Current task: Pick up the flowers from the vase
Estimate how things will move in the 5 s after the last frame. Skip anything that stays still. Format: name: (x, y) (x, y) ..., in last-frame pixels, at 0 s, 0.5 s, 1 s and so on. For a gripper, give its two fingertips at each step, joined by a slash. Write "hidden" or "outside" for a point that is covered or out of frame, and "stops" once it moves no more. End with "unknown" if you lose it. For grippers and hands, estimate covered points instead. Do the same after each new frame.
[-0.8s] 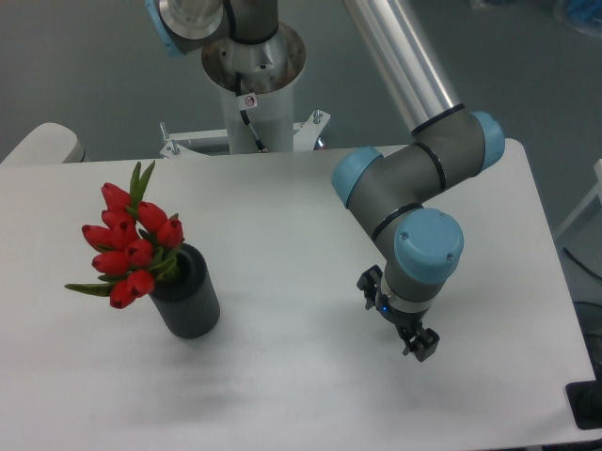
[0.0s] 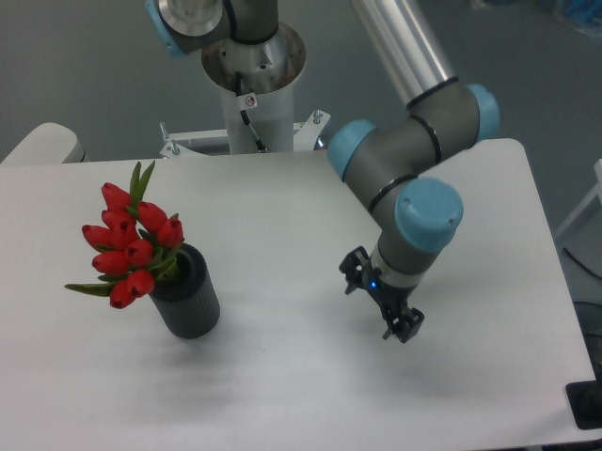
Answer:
red tulip bouquet: (138, 250) (138, 250) (138, 250) (138, 250) (138, 250) (138, 250) (138, 255) (148, 251) (152, 230) (159, 206) (181, 185)
dark ribbed cylindrical vase: (183, 290) (183, 290) (183, 290) (183, 290) (183, 290) (183, 291) (180, 285) (179, 281) (177, 279) (169, 280) (169, 278)
gripper: (385, 331)/(350, 290) (334, 311)/(301, 269) (274, 284)/(242, 240) (226, 271)/(196, 225) (182, 279)/(153, 227) (163, 287)/(136, 234) (148, 273)/(141, 258) (153, 270)/(146, 258) (151, 255)/(143, 241) (147, 234)/(138, 218) (166, 220)/(154, 203)

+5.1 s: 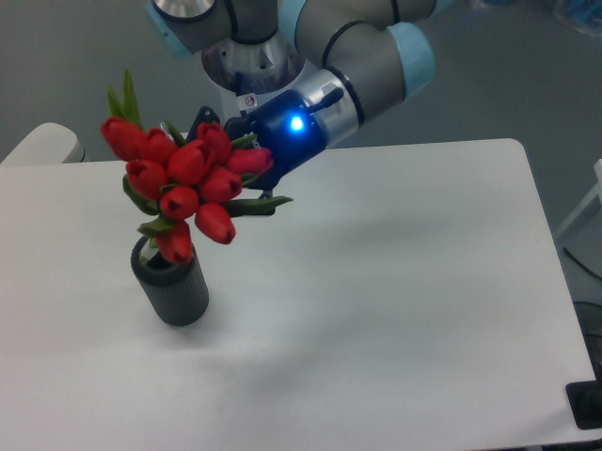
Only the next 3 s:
red tulip bouquet: (186, 180) (220, 175) (277, 247) (314, 293) (328, 299) (334, 307) (339, 313)
gripper: (171, 216)/(160, 198) (204, 217)/(191, 199) (289, 282)/(274, 271) (336, 291)/(325, 284) (353, 287)/(344, 282) (355, 303)/(347, 297) (360, 307)/(353, 301)

